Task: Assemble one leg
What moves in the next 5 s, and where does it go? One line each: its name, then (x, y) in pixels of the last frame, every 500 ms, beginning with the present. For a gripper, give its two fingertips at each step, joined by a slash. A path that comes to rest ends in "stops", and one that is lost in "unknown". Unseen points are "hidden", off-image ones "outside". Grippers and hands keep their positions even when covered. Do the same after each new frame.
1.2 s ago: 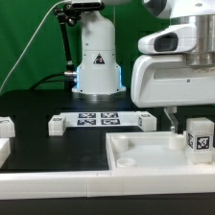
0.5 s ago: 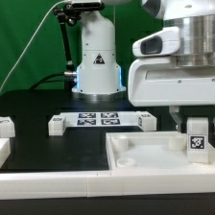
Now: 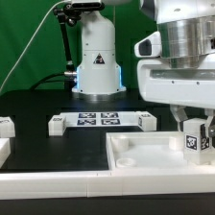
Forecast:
gripper: (190, 132)/(205, 135) (196, 131)/(202, 136) (199, 130)/(202, 137) (191, 128)/outside (183, 127)/outside (184, 129)/outside (185, 131)/outside (191, 131)/(210, 130) (191, 130)/(210, 131) (195, 128)/(208, 133) (199, 128)/(207, 134)

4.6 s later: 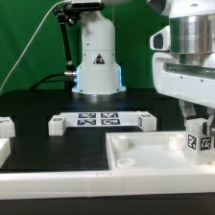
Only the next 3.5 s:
gripper: (196, 128)/(207, 133) (199, 127)/(209, 134) (190, 126)/outside (182, 129)/outside (182, 130)/outside (183, 132)/(213, 130) (189, 132)/(208, 131) (185, 131)/(204, 132)

